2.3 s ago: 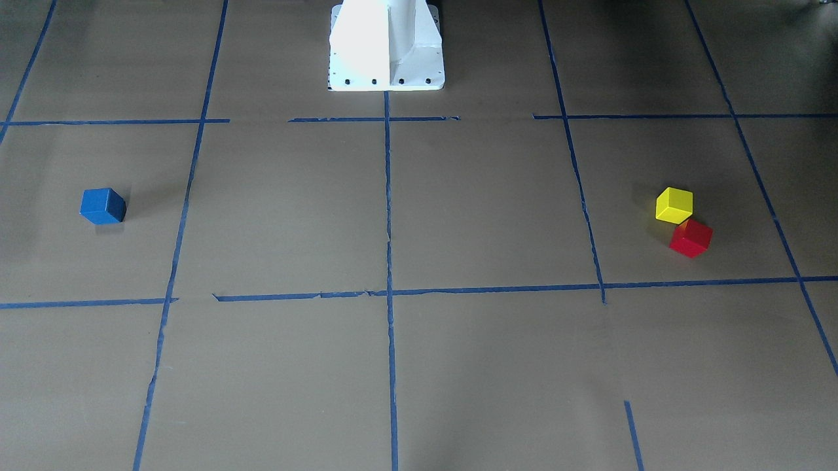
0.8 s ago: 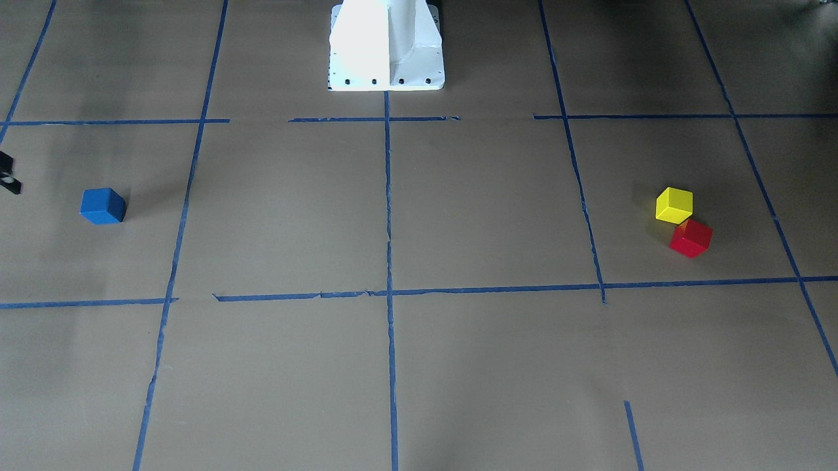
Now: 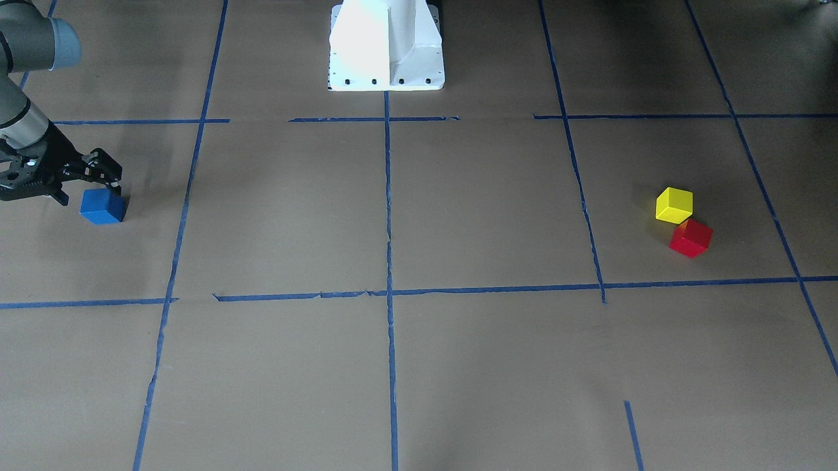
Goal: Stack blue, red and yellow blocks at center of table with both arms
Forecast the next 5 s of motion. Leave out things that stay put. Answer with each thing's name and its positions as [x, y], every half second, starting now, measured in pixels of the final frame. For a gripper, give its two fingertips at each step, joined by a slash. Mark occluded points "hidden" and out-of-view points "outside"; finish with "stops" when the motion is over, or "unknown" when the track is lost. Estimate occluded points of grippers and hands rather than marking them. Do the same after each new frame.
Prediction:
blue block: [103, 205] [101, 206] [151, 207] [227, 207] [304, 206] [384, 206] [390, 209] stops
robot's right gripper: [127, 195]/[80, 203] [128, 198]/[85, 205] [133, 203]/[106, 208] [206, 206]/[178, 211] [336, 203]/[309, 205] [401, 205]/[375, 204] [411, 211]/[385, 209] [417, 212]/[376, 210] [372, 240]/[320, 241] [167, 271]/[105, 282] outside

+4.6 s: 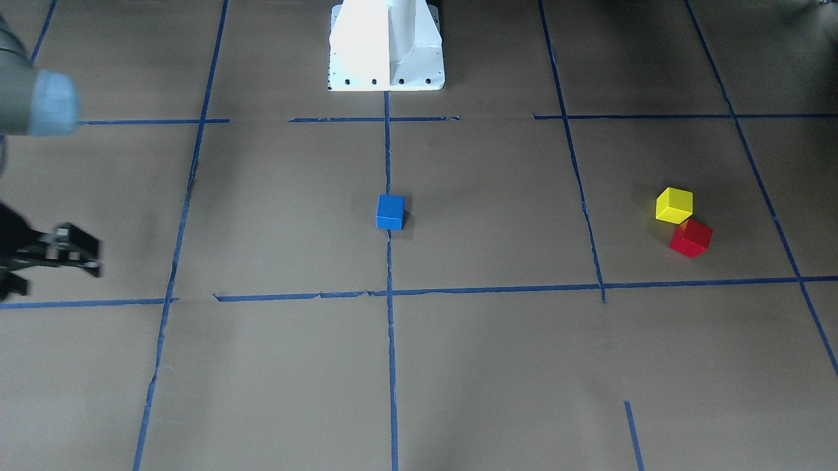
red block: [690, 237] [690, 237] [690, 237] [690, 237] [690, 237] [690, 237] [689, 237] [666, 242] [588, 232] [487, 216] [417, 203]
robot's left gripper: outside outside/[826, 174] [769, 218]/[722, 197] [746, 242]/[702, 220] [728, 249]/[684, 231] [719, 249]/[675, 232] [701, 247]/[668, 233] [681, 248]/[656, 239] [600, 254]/[574, 251] [492, 235]/[464, 235] [421, 201]/[394, 200]
robot's right gripper: [96, 265]/[32, 281] outside outside outside stops

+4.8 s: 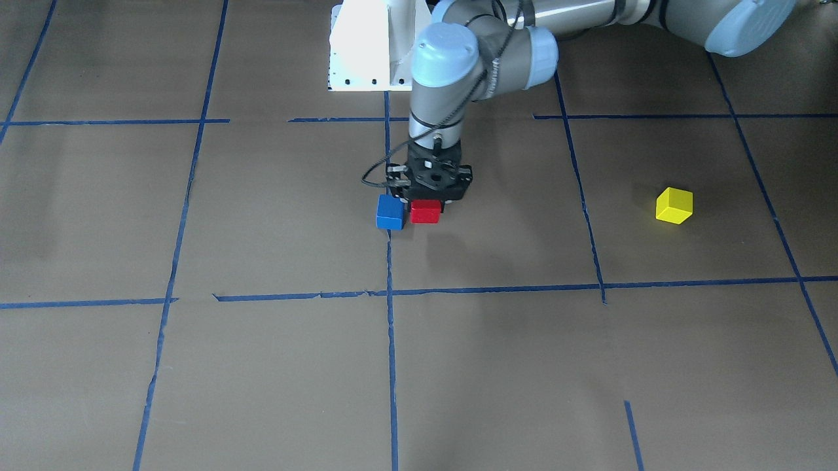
red block: [426, 207] [404, 197] [390, 192] [390, 193] [391, 195] [391, 198] stops
robot's left gripper: [440, 211]/[412, 210] [410, 196]/[383, 194] [403, 195]/[376, 192] [405, 199]/[378, 196] [404, 199]/[377, 196] [405, 201]/[378, 199] [405, 206]/[378, 204] [404, 207]/[377, 205] [412, 205]/[370, 202] [427, 210]/[378, 204] [538, 215]/[489, 202]

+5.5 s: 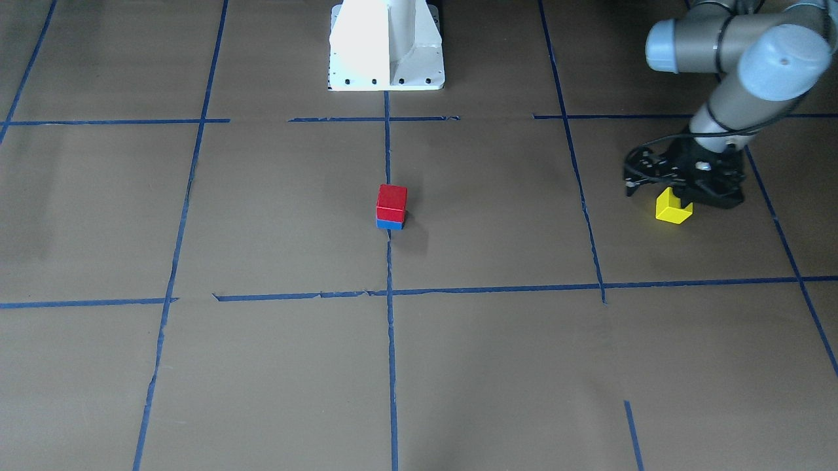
yellow block: [674, 205] [674, 205] [674, 205] [672, 206] [666, 207] [660, 208] [607, 204] [533, 197] [460, 191] [416, 190] [390, 190]
robot's left gripper: [676, 205]/[627, 194] [724, 190]/[678, 180] [714, 199]/[671, 190] [695, 205]/[652, 197] [690, 207]/[649, 199] [672, 212]/[647, 207] [641, 216]/[614, 211] [538, 203]/[509, 198] [417, 195]/[387, 192] [399, 195]/[370, 193] [404, 195]/[375, 193]

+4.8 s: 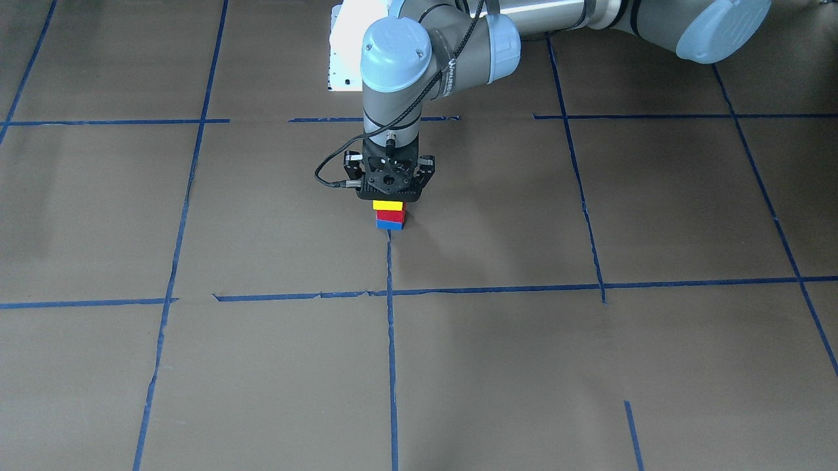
robot's left gripper: [402, 195]/[374, 193] [406, 195]/[377, 194] [408, 194]/[374, 192] [426, 187]/[375, 183] [568, 206]/[515, 194] [797, 214]/[739, 202] outside outside stops

